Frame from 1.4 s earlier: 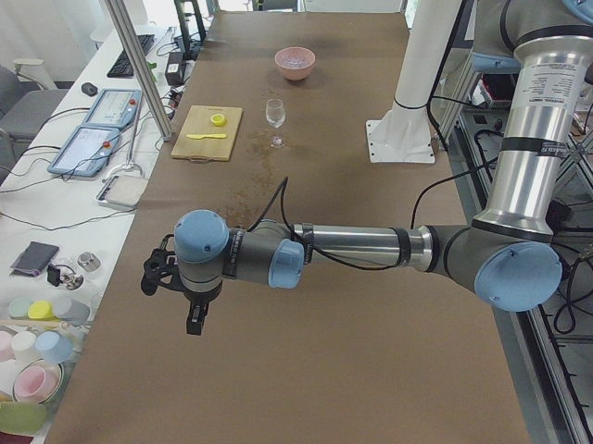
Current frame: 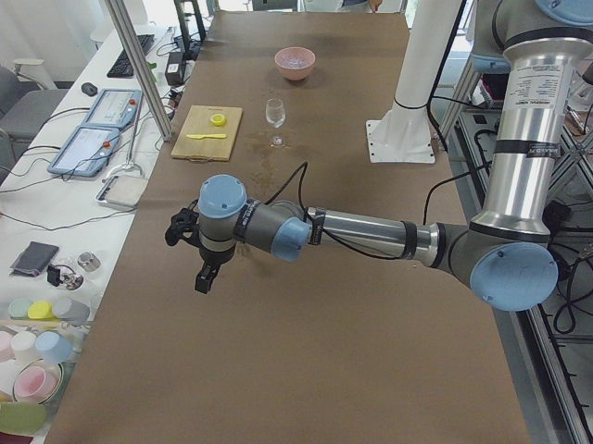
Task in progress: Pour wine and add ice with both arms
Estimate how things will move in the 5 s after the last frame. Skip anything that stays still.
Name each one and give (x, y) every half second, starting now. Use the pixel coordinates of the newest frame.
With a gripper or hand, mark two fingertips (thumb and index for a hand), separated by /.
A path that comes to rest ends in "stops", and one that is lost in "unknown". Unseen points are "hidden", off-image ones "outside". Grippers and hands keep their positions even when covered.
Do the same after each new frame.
human hand on the left: outside outside outside outside outside outside outside (106, 57)/(111, 62) (91, 73)/(96, 78) (93, 82)/(95, 89) (94, 83)/(95, 90)
robot's left gripper: (207, 288)/(223, 259) (213, 297)/(229, 268) (218, 302)/(235, 273) (221, 283)/(237, 256) (217, 252)/(235, 229) (216, 241)/(233, 218) (211, 248)/(228, 226) (214, 257)/(231, 235) (217, 263)/(235, 240) (221, 265)/(238, 243) (223, 267)/(241, 244)
robot's right gripper: (266, 10)/(266, 3) (267, 11)/(267, 4) (267, 12)/(267, 5) (266, 15)/(265, 9) (267, 18)/(265, 13) (267, 21)/(266, 15) (268, 25)/(266, 19) stops

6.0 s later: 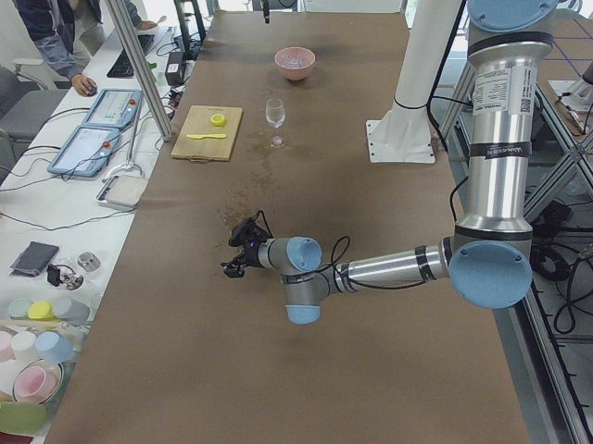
steel jigger: (239, 240) (239, 240) (239, 240) (239, 240) (239, 240) (239, 240) (239, 240) (238, 233) (234, 217) (231, 202) (235, 180)
human hand on the right: (147, 27)/(157, 25) (147, 27)/(157, 25) (147, 27)/(157, 25) (147, 27)/(157, 25) (147, 27)/(157, 25) (147, 27)/(157, 25) (147, 27)/(157, 25) (146, 28)/(155, 26) (143, 30)/(150, 30) (139, 32)/(146, 33) (137, 33)/(143, 35)
robot's left gripper: (224, 265)/(240, 242) (228, 266)/(245, 244) (231, 258)/(247, 236) (238, 252)/(252, 233) (230, 247)/(244, 229) (232, 249)/(245, 231) (235, 246)/(246, 231) (235, 248)/(243, 237) (230, 244)/(234, 238) (227, 222)/(231, 217) (229, 182)/(232, 177)

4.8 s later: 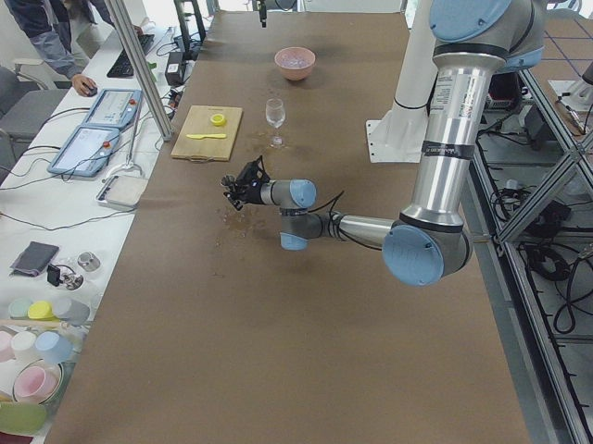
steel jigger: (229, 191) (246, 158) (259, 132) (260, 124) (261, 116) (262, 109) (263, 107) (264, 106) (259, 110) (252, 114) (247, 133)
human hand on the left: (94, 83)/(95, 90) (94, 83)/(95, 90) (94, 83)/(95, 90) (94, 83)/(95, 90) (94, 83)/(95, 90) (94, 83)/(95, 90) (94, 83)/(96, 90) (94, 83)/(96, 90) (97, 72)/(101, 78) (99, 60)/(105, 64) (107, 49)/(114, 53)
human hand on the right: (137, 33)/(143, 35) (137, 33)/(143, 35) (138, 33)/(144, 34) (141, 31)/(148, 31) (143, 29)/(151, 28) stops
robot's left gripper: (226, 194)/(229, 189) (241, 161)/(245, 157) (255, 125)/(259, 123) (256, 113)/(260, 114) (256, 108)/(261, 110) (257, 110)/(261, 114) (257, 110)/(262, 114) (258, 108)/(262, 113) (259, 104)/(263, 108) (255, 105)/(259, 109) (238, 133)/(242, 136)

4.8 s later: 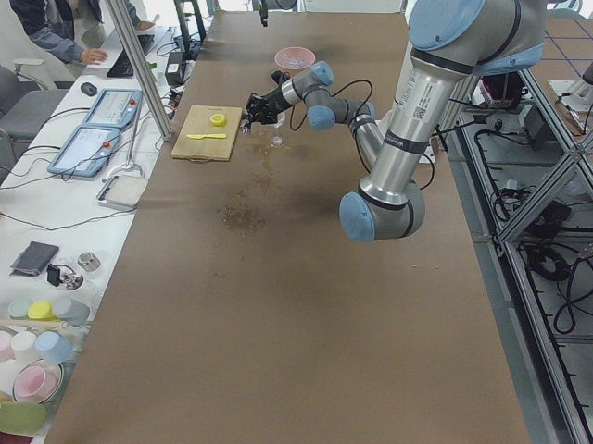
steel jigger: (248, 117) (244, 164) (237, 203) (235, 221) (234, 231) (238, 238) stops
human hand on the left: (101, 52)/(108, 55) (118, 42)/(124, 48) (120, 40)/(126, 46) (111, 56)/(115, 62) (97, 77)/(99, 84) (93, 83)/(95, 89) (88, 71)/(89, 78) (81, 52)/(81, 60) (76, 39)/(75, 47) outside outside
robot's left gripper: (242, 120)/(247, 124) (235, 165)/(240, 166) (230, 210)/(234, 208) (229, 233)/(233, 229) (229, 238)/(233, 233) (228, 244)/(236, 232) (228, 243)/(241, 223) (242, 243)/(256, 222) (248, 257)/(261, 234) (234, 303)/(245, 273) (223, 321)/(232, 289)
robot's right gripper: (266, 33)/(265, 31) (266, 33)/(264, 31) (266, 32)/(264, 30) (268, 32)/(265, 29) (268, 32)/(266, 29) (269, 32)/(266, 29) (269, 32)/(266, 29) (270, 31)/(268, 28) (269, 30)/(267, 27) (270, 30)/(268, 26) (280, 46)/(279, 40)

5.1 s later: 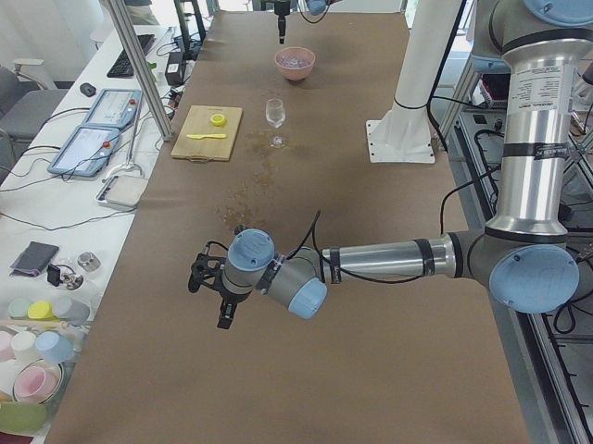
clear ice cube: (296, 63) (296, 63) (296, 63) (296, 63) (296, 63) (296, 63) (292, 56) (287, 60) (281, 77) (274, 94) (274, 106)
robot's right gripper: (283, 50)/(282, 44) (293, 61)/(291, 53) (297, 66)/(293, 58) (298, 70)/(294, 62) (299, 71)/(294, 64) (296, 70)/(295, 67) (293, 64)/(291, 61) (286, 59)/(285, 57) (277, 85)/(278, 82) (273, 101)/(274, 98) (275, 103)/(276, 99)

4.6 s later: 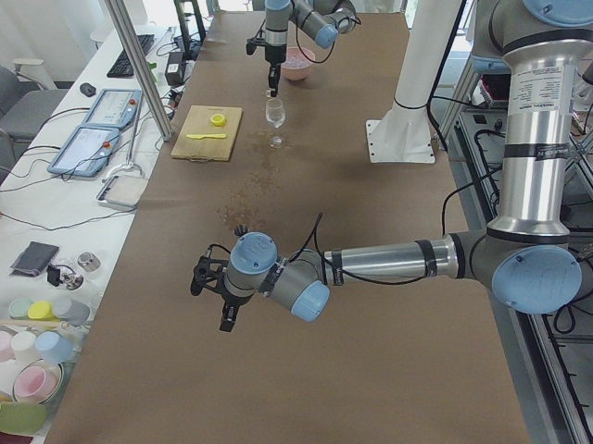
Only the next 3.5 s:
clear ice cube: (273, 96) (274, 107) (275, 118) stops
robot's right gripper: (273, 101)/(274, 98) (275, 103)/(276, 99) (276, 99)/(279, 90) (275, 67)/(275, 59) (282, 30)/(279, 23) (288, 18)/(283, 11) stops

